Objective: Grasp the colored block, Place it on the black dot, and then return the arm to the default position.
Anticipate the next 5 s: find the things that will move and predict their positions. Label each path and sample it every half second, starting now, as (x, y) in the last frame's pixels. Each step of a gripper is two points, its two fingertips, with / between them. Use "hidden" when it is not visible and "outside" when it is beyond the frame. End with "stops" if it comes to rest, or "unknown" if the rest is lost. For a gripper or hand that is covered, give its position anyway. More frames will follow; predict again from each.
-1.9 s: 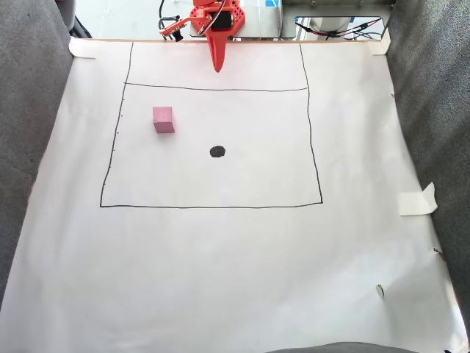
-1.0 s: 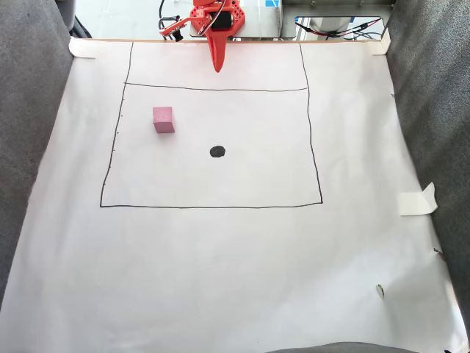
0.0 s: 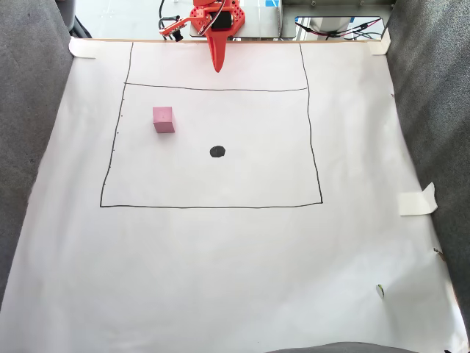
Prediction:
gripper: (218, 75)/(218, 75) (218, 75)/(218, 75) (220, 75)/(220, 75) (215, 73)/(215, 73) (211, 65)/(211, 66) (192, 72)/(192, 73) (172, 92)/(172, 92) (170, 104)/(170, 104) (165, 99)/(165, 99) (159, 110)/(159, 110) (164, 105)/(160, 118)

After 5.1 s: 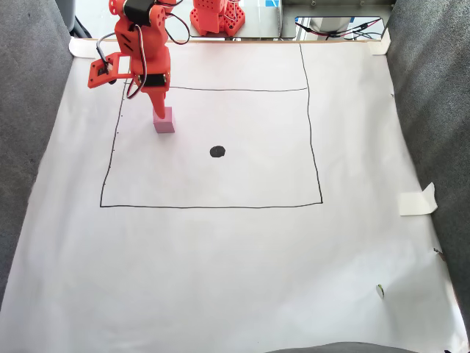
pink cube: (164, 120) (164, 120) (164, 120) (164, 120) (163, 118) (162, 116) (181, 115) (208, 128) (216, 137) (217, 143) (214, 147)
gripper: (165, 102)/(162, 116) (166, 96)/(161, 118) (166, 104)/(161, 126) (168, 108)/(163, 130) (171, 110)/(168, 123) (170, 111)/(168, 120) (189, 112)/(187, 120) (216, 124)/(214, 131) (222, 134)/(221, 142) (223, 139)/(221, 146) (219, 144)/(217, 151)

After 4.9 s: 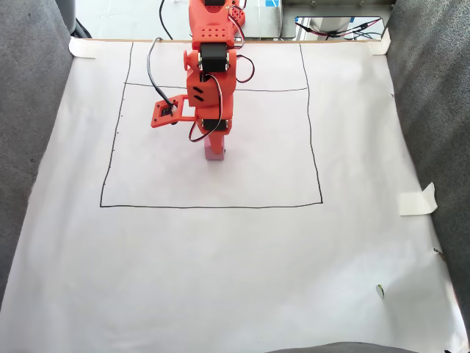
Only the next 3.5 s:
gripper: (219, 144)/(217, 151) (220, 143)/(218, 150) (220, 139)/(218, 155) (217, 114)/(212, 136) (214, 67)/(214, 69) (208, 55)/(208, 55) (200, 74)/(200, 74) (206, 76)/(206, 76)

